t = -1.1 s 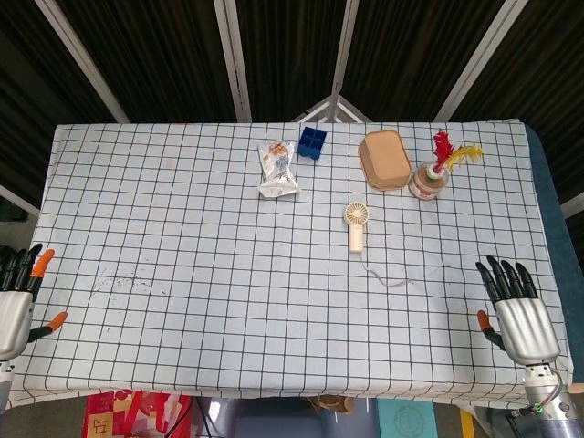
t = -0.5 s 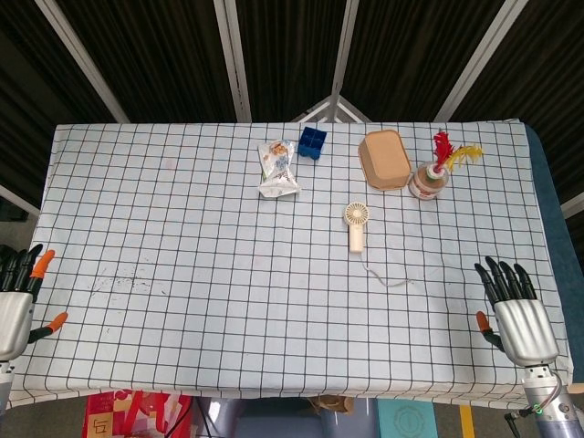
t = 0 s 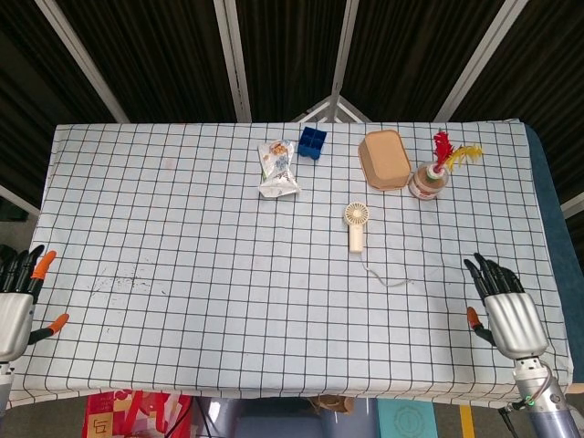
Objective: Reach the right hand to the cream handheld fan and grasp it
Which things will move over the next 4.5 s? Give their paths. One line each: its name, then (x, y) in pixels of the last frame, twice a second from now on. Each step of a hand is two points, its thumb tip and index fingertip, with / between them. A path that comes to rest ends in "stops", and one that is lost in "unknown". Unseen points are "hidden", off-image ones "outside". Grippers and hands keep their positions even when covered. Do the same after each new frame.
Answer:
right robot hand: (470, 308)/(464, 260) (412, 268)/(399, 231) (367, 255)/(355, 223) (363, 255)/(355, 225) (364, 255)/(356, 225) (365, 256)/(358, 226) (363, 258)/(356, 227) (362, 260)/(355, 227) (361, 260)/(354, 227) (367, 238)/(360, 203)

